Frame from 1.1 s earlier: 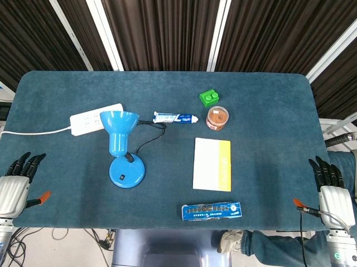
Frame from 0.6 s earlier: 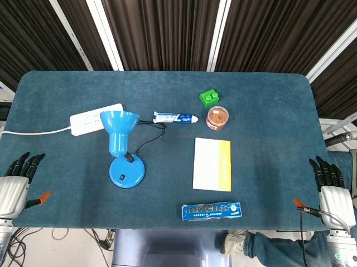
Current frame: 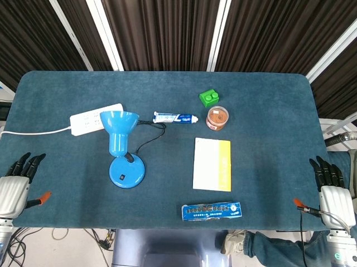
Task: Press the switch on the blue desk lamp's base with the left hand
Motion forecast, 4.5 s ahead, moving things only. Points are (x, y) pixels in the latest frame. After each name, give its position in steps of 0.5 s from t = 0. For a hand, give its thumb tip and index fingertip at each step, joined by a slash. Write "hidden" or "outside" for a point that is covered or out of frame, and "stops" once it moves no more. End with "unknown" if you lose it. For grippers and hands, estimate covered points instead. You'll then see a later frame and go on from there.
left hand: (50, 193)/(45, 155) (64, 190)/(66, 159) (89, 192)/(101, 169) (105, 196)/(118, 176) (110, 196)/(123, 177) (111, 196)/(123, 176) (111, 196)/(123, 176) (110, 194)/(123, 173) (100, 186)/(108, 157) (66, 194)/(65, 156)

